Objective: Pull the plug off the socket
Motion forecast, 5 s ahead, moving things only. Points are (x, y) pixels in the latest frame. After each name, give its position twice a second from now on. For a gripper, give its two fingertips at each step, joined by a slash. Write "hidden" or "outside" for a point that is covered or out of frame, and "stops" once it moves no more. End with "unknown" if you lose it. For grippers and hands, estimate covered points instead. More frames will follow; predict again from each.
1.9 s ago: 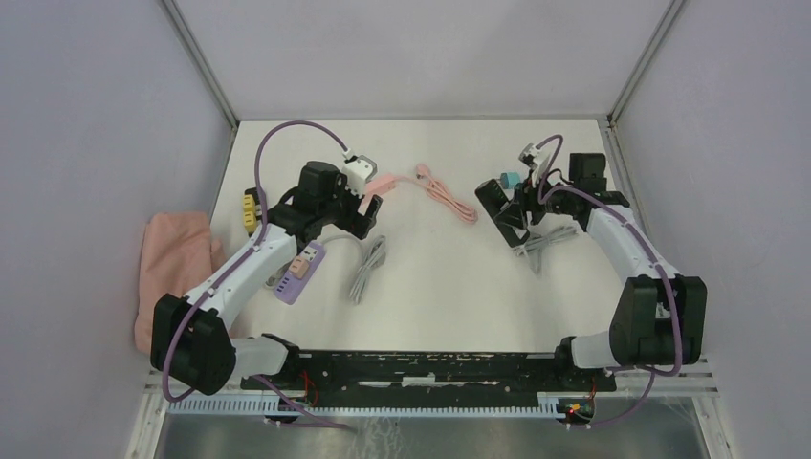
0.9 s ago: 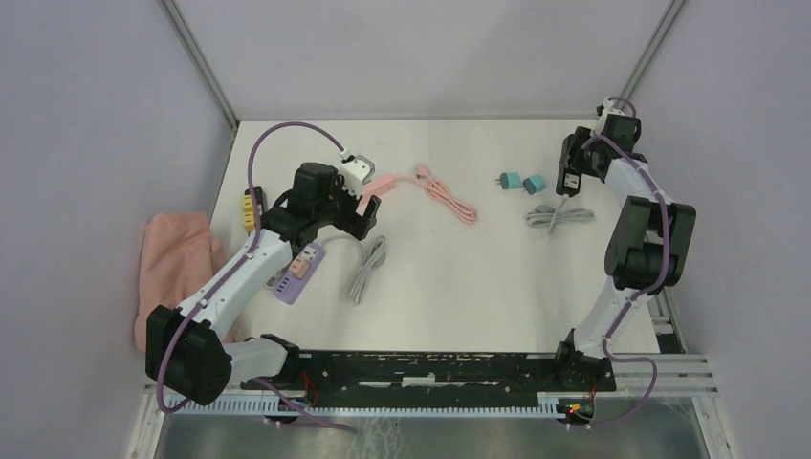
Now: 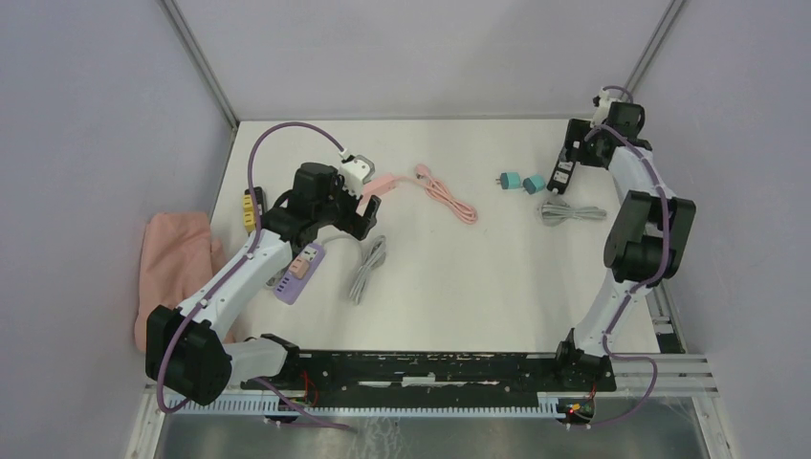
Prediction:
pink power strip: (356, 200) (356, 200) (356, 200) (356, 200) (356, 200) (356, 200) (356, 200) (357, 200) (376, 210) (403, 225) (417, 240)
yellow plug: hidden hidden hidden hidden hidden (322, 203) (322, 203) (323, 209) (343, 226) (370, 245) (387, 265)
robot's left gripper: (347, 202)/(375, 221) (342, 204)/(369, 218) (344, 207)/(370, 219) (344, 197)/(370, 209) (339, 199)/(364, 212) (341, 196)/(362, 208) (339, 194)/(357, 205) (346, 201)/(353, 206) (375, 208)/(382, 213) (397, 224)/(405, 228) (405, 242)/(414, 245)
robot's right gripper: (562, 156)/(592, 160) (509, 173)/(524, 166) (504, 198)/(513, 190) (503, 202)/(511, 193) (503, 204)/(511, 196) (503, 206)/(510, 198) (503, 206)/(510, 199) (503, 207)/(510, 200) (502, 207)/(508, 200) (498, 209)/(504, 201) (480, 209)/(492, 205)

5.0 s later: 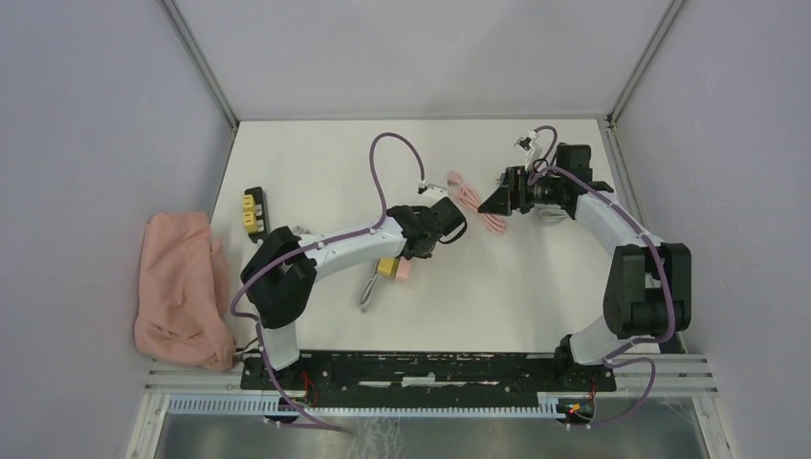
pink power strip: (418, 241) (426, 256) (427, 266) stops
yellow plug: (388, 266) (398, 283) (400, 293) stops
robot's left gripper: (406, 244)/(415, 246) (415, 260)/(425, 262) (418, 271)/(428, 273) (412, 272)/(441, 281) (428, 255)/(459, 272) (393, 260)/(422, 267) (381, 253)/(411, 258) (369, 251)/(399, 254) (366, 250)/(396, 254) stops
robot's right gripper: (480, 209)/(492, 205) (477, 214)/(491, 213) (477, 217)/(491, 216) (477, 218)/(492, 216) (477, 218)/(492, 216) (468, 217)/(482, 216) (440, 214)/(469, 210) (431, 226)/(464, 228) (430, 225)/(462, 229) (425, 218)/(456, 224) (424, 232)/(450, 236)

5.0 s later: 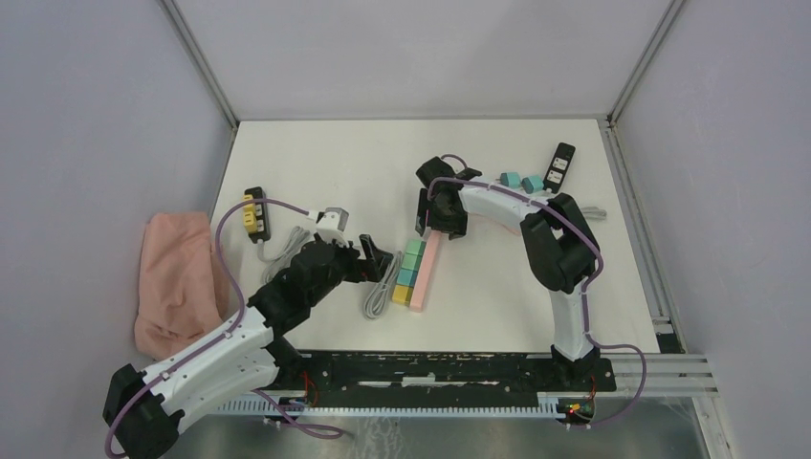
pink power strip: (427, 266) (431, 265) (436, 263) (432, 257) (429, 257) (424, 264) (433, 276) (439, 280) stops
green plug: (416, 249) (420, 243) (424, 238) (420, 228) (421, 227) (423, 238) (441, 254) (448, 260) stops
green plug: (411, 262) (415, 258) (420, 253) (417, 243) (417, 242) (415, 251) (431, 263) (437, 269) stops
teal plug: (405, 278) (411, 273) (416, 268) (413, 258) (413, 257) (408, 264) (420, 274) (426, 279) stops
yellow plug: (400, 294) (406, 290) (411, 286) (409, 278) (407, 277) (398, 280) hidden hidden hidden hidden hidden
robot's left gripper: (359, 251)/(390, 254) (359, 251)/(389, 253) (380, 259)/(406, 260) (396, 265)/(418, 264) (411, 262)/(418, 263) (400, 269)/(407, 272) (413, 280)/(420, 287) (417, 282)/(422, 290) stops
robot's right gripper: (424, 233)/(451, 236) (434, 233)/(442, 235) (441, 228)/(449, 233) (430, 216)/(436, 221) (431, 213)/(438, 219) (433, 209)/(452, 220) (463, 223)/(474, 205) (476, 261)/(461, 232) (471, 275)/(456, 250) (458, 273)/(445, 251) (453, 269)/(445, 255)

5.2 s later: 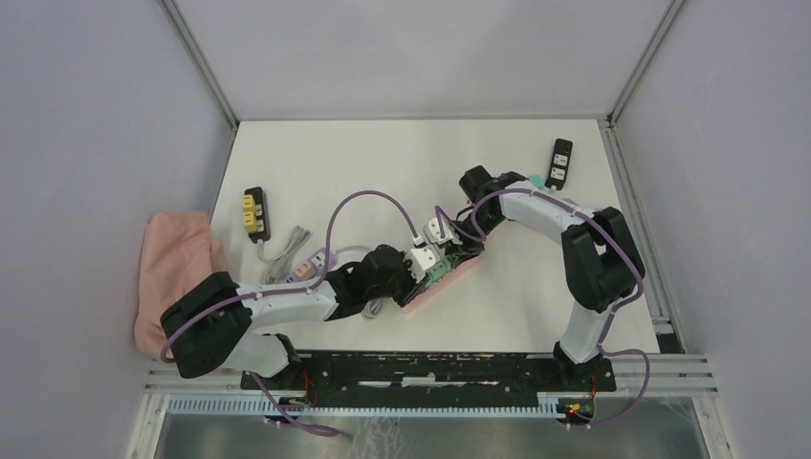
robot's left gripper: (421, 281)/(426, 290) (415, 278)/(433, 306) (400, 265)/(421, 291) (398, 270)/(418, 297) (408, 273)/(424, 294) (418, 279)/(423, 287) (419, 278)/(424, 286) (422, 280)/(427, 288) stops
robot's right gripper: (450, 265)/(446, 258) (452, 267)/(446, 259) (452, 267)/(447, 259) (453, 268)/(448, 260) (453, 268)/(448, 260) (453, 268)/(448, 260) (457, 266)/(453, 258) (460, 273)/(456, 264) (462, 273)/(458, 265) stops

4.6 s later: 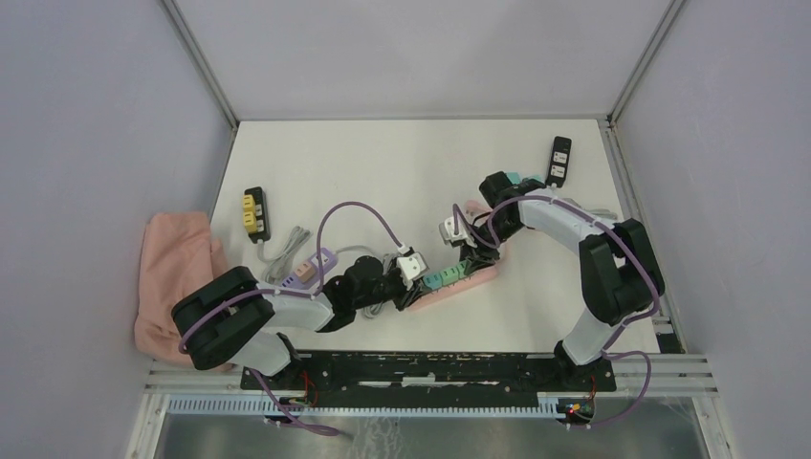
green plug: (465, 266) (466, 266) (467, 266) (470, 266) (476, 265) (480, 261) (481, 253) (488, 241) (494, 229) (501, 209) (508, 193)
robot's right gripper: (464, 273)/(460, 264) (466, 271)/(463, 262) (468, 270)/(464, 261) (468, 272)/(464, 263) (470, 276)/(466, 267) (478, 266)/(474, 258) (482, 253)/(478, 245) (489, 243)/(486, 234) (495, 228)/(494, 220) (498, 212)/(500, 205) (507, 179)/(514, 179)

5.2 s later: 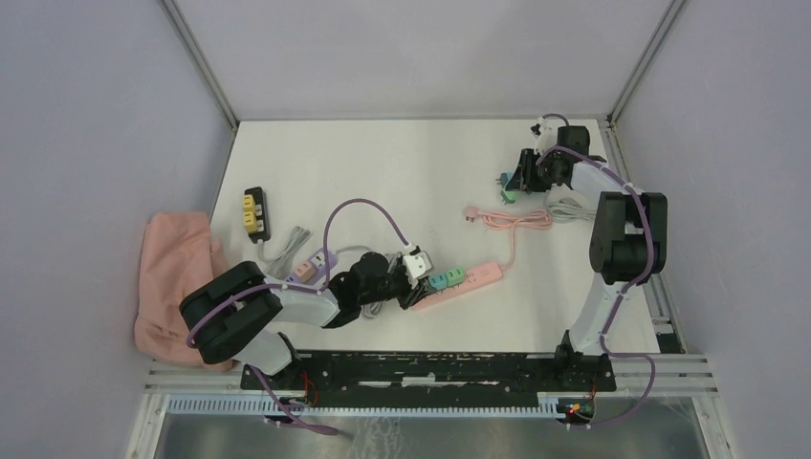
robot's right gripper: (507, 187)/(516, 188) (515, 179)/(534, 179) (500, 217)/(507, 194) (483, 269)/(477, 238) (478, 281)/(469, 250) (472, 289)/(461, 260) (470, 292)/(458, 264) (469, 292)/(457, 264) (464, 290)/(453, 262) (455, 289)/(449, 272) (453, 283)/(450, 275)

